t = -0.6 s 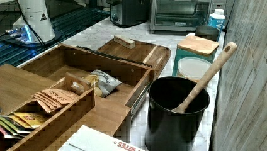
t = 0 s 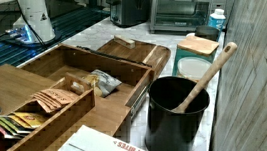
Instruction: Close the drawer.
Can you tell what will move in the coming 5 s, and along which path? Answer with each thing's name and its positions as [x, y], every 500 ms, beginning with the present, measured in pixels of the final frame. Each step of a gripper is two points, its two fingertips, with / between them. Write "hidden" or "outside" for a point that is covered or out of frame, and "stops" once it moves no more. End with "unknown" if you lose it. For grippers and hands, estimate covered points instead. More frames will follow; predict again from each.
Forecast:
wooden drawer with black handle: [87, 81] [87, 81] [87, 81] [87, 81] [87, 81] [86, 82] [84, 84] [80, 88] [69, 100] [61, 110] [52, 119]
gray chip bag: [101, 83] [101, 83] [101, 83] [101, 83] [101, 83] [99, 84] [97, 86] [94, 90] [87, 98] hidden hidden
black robot gripper: outside outside outside [124, 49]/[127, 49] [121, 56]/[124, 56] [118, 59]/[121, 60] [114, 61]/[117, 62] [109, 64]/[113, 65] [100, 73]/[104, 74] [91, 79]/[95, 80] [83, 85]/[86, 86]

